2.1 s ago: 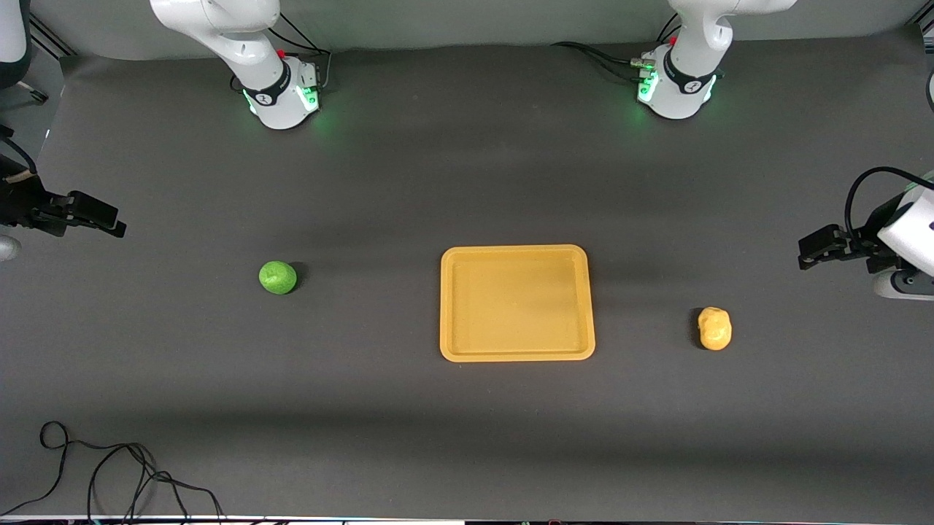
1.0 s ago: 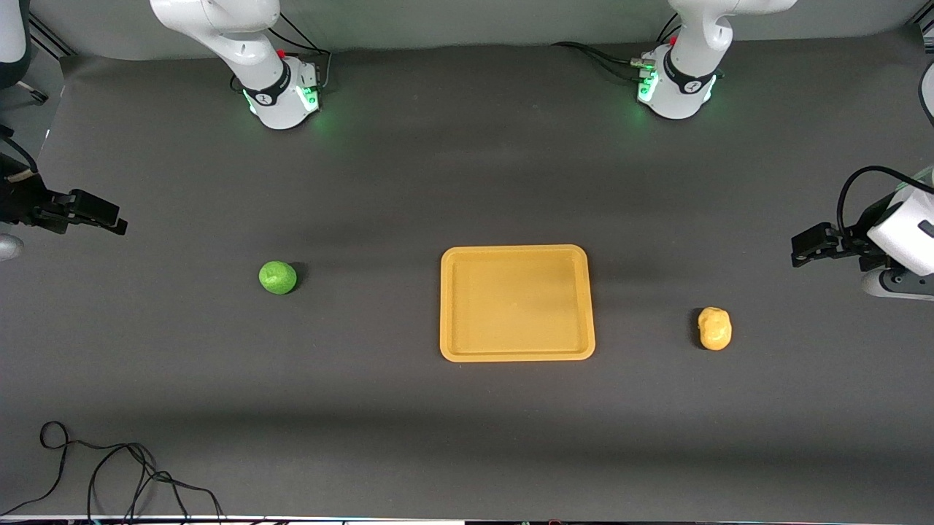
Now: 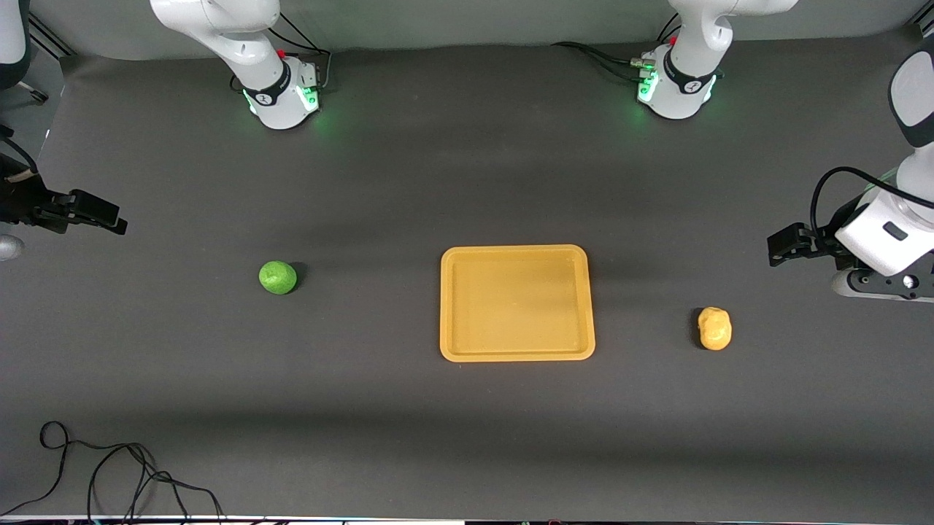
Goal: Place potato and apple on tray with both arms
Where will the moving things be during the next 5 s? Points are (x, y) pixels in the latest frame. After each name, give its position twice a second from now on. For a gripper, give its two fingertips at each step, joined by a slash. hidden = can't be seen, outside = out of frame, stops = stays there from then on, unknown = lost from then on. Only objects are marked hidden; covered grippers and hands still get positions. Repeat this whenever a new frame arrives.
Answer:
yellow potato: (714, 328) (714, 328) (714, 328) (714, 328) (714, 328) (714, 330) (714, 333) (715, 337) (604, 305) hidden hidden
robot's left gripper: (774, 260)/(836, 264) (769, 260)/(830, 263) (768, 262)/(829, 265) (763, 275)/(823, 277) (731, 306)/(781, 309) (702, 322)/(745, 327) (698, 320)/(734, 326) (698, 334)/(725, 336) (593, 311)/(620, 306) (570, 301)/(594, 294) (558, 301)/(582, 294)
robot's right gripper: (69, 228)/(123, 229) (69, 228)/(123, 229) (70, 228)/(124, 229) (72, 229)/(126, 230) (83, 235)/(135, 236) (86, 237)/(138, 238) (88, 241)/(140, 242) (83, 244)/(136, 244) (96, 242)/(150, 240) (151, 239)/(204, 233) (182, 239)/(230, 234)

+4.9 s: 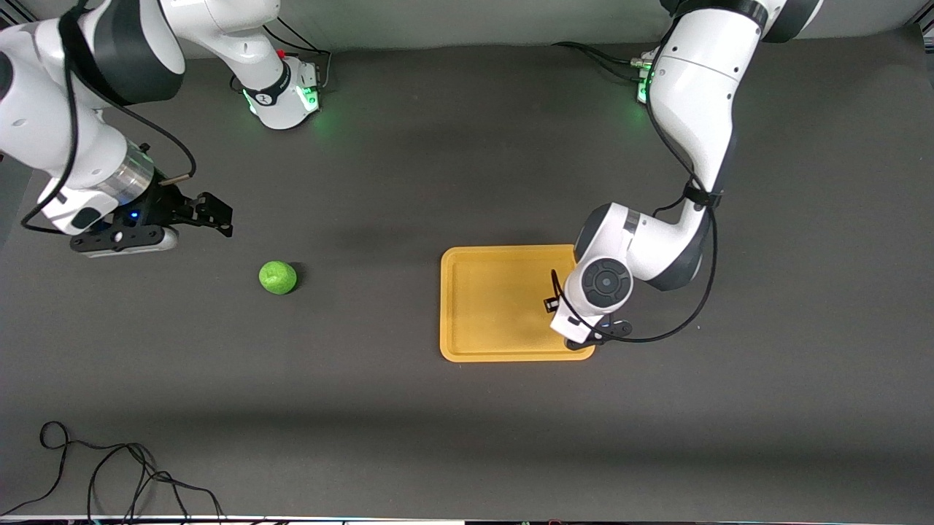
green apple: (277, 277) (277, 277) (277, 277) (277, 277) (262, 278) (214, 275) (295, 270) (438, 259) hidden (508, 302) (507, 305)
robot's left gripper: (560, 303)/(585, 295) (557, 301)/(584, 293) (553, 309)/(591, 297) (599, 309)/(645, 295) (652, 301)/(704, 291) (736, 282)/(794, 282) (777, 251)/(838, 254) (777, 243)/(838, 247) (800, 240)/(861, 243) (798, 238)/(859, 242) (791, 235)/(851, 239)
robot's right gripper: (179, 238)/(228, 233) (201, 262)/(244, 257) (247, 280)/(285, 274) (255, 283)/(291, 278) (256, 286)/(284, 283) (199, 283)/(234, 279) (249, 279)/(288, 278) (437, 252)/(474, 255) (486, 291)/(517, 292) (493, 304)/(522, 304) (490, 307)/(520, 308)

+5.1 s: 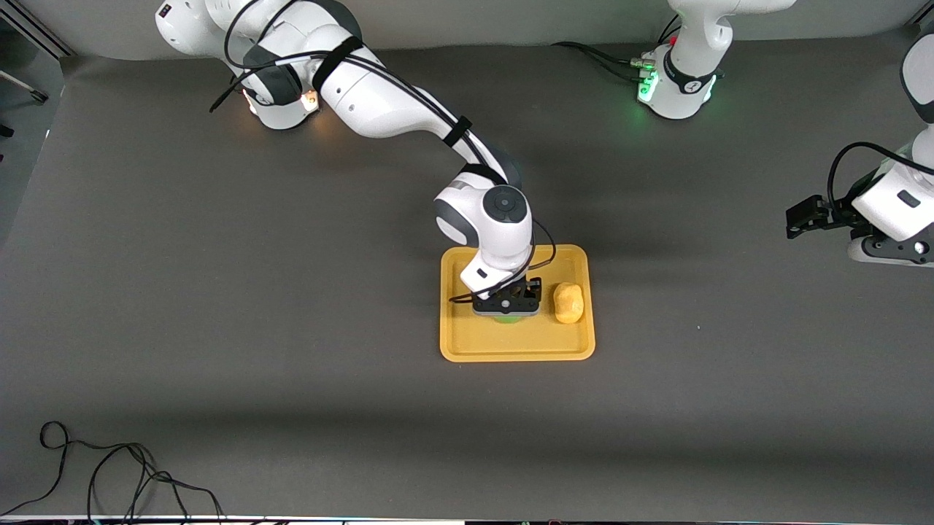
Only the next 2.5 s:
robot's right gripper: (488, 307)/(523, 307) (457, 279)/(504, 287) (299, 262)/(355, 270) (138, 246)/(196, 250) (55, 233)/(111, 236) (66, 234)/(120, 235)

